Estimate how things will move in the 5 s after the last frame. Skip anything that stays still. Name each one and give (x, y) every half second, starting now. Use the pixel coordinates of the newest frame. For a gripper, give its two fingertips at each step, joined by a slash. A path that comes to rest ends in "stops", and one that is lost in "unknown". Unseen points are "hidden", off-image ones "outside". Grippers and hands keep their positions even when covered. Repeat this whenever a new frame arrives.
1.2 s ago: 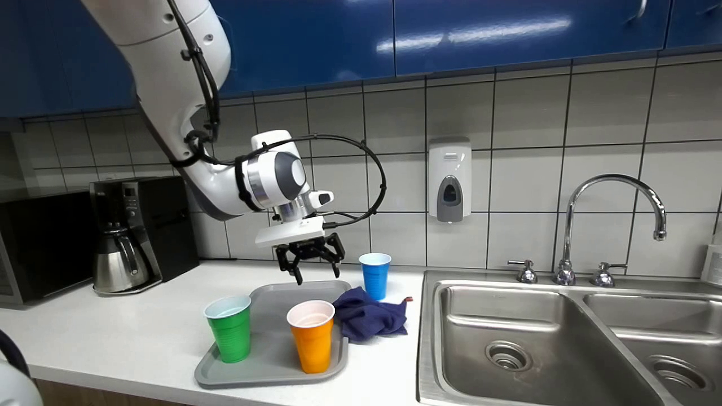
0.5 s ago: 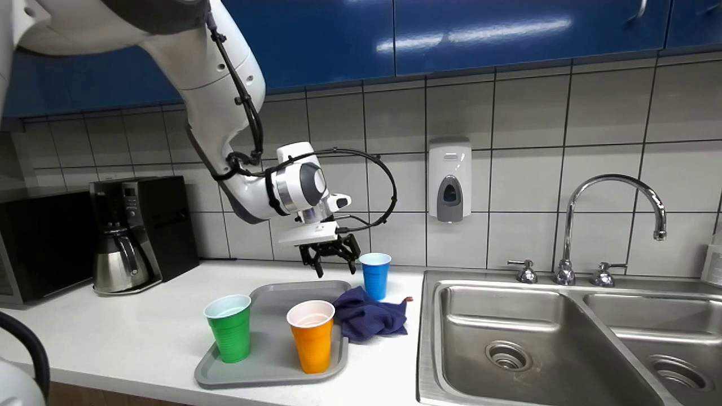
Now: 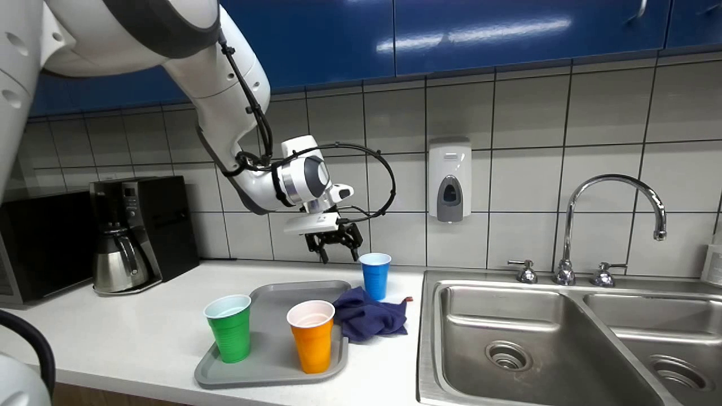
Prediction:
blue plastic cup: (376, 275) (376, 275) (376, 275) (376, 275) (376, 275) (376, 275) (376, 273) (374, 266) (362, 254) (347, 257) (328, 264)
gripper: (356, 259)/(327, 263) (360, 253)/(333, 256) (365, 254)/(339, 257) (371, 257)/(345, 259) (375, 265)/(352, 267) (370, 268)/(361, 269) (368, 267)/(367, 267) (367, 257)/(367, 257) (356, 247)/(355, 247) (340, 250)/(339, 250) (319, 255)/(318, 255)

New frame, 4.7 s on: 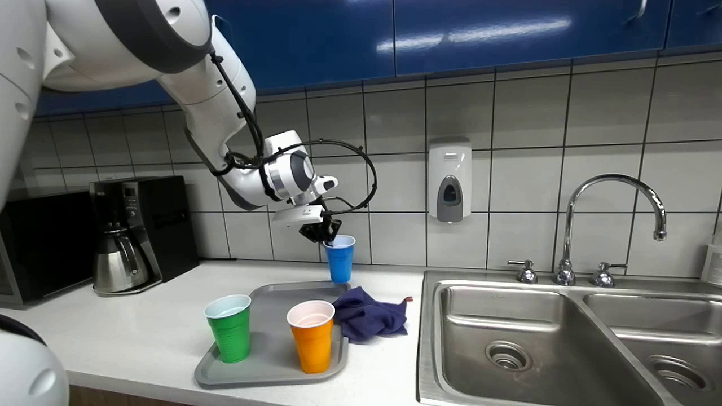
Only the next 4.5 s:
blue plastic cup: (340, 258) (321, 269) (313, 278) stops
gripper: (331, 251)/(330, 251) (310, 261)/(310, 261) (303, 273)/(302, 273) (300, 279)/(298, 279) (308, 275)/(289, 280) (312, 262)/(283, 269) (311, 254)/(281, 261) (307, 257)/(274, 264) (296, 257)/(261, 264) (287, 254)/(249, 261)

